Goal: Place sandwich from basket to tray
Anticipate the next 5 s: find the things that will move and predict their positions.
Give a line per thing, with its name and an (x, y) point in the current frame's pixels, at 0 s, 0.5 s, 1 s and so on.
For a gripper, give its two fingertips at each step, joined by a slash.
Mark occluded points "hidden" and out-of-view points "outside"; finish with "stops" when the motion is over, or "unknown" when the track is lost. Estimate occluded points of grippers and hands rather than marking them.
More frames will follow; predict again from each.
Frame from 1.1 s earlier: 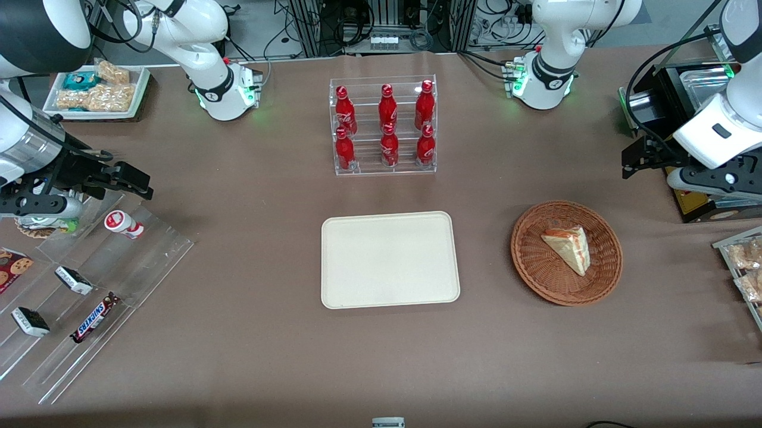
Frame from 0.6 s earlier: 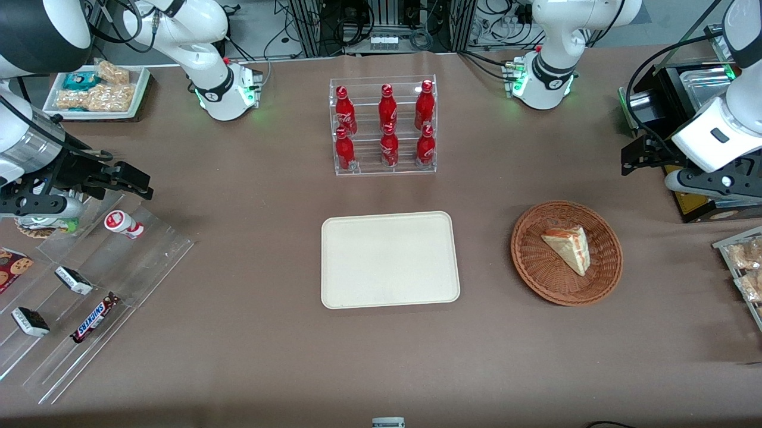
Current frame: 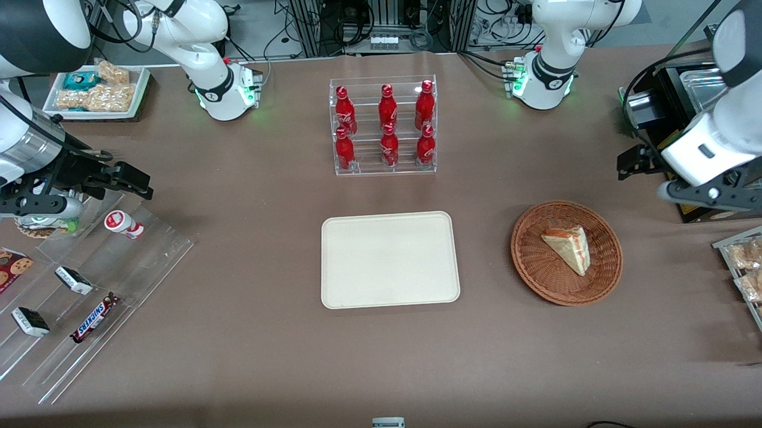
triangular sandwich: (569, 247) (569, 247) (569, 247) (569, 247) (571, 249) (550, 258) (469, 269) (410, 269) (392, 264) stops
gripper: (621, 176)/(670, 183) (582, 219)/(622, 223) (571, 237)/(602, 224) (567, 250)/(584, 226) (572, 248)/(580, 237) (564, 253)/(569, 247) (460, 260)/(465, 258) (401, 253)/(407, 252) (390, 253)/(397, 252) (379, 253)/(410, 248) (427, 245)/(465, 232)

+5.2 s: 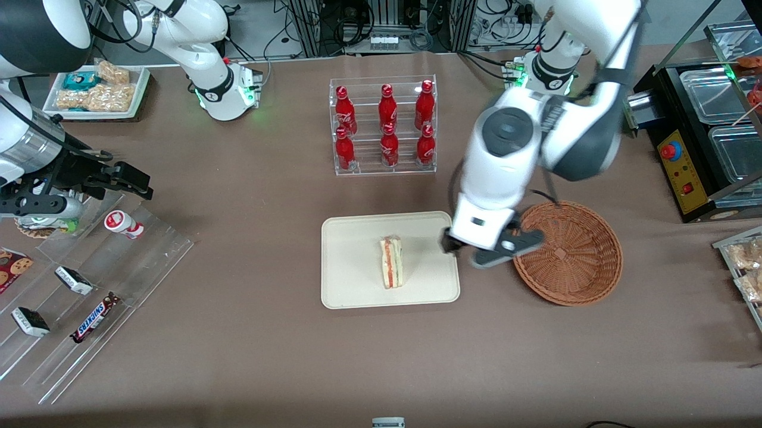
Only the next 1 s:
gripper: (457, 254)/(495, 239) (546, 242)/(588, 231) (605, 211)/(650, 210)

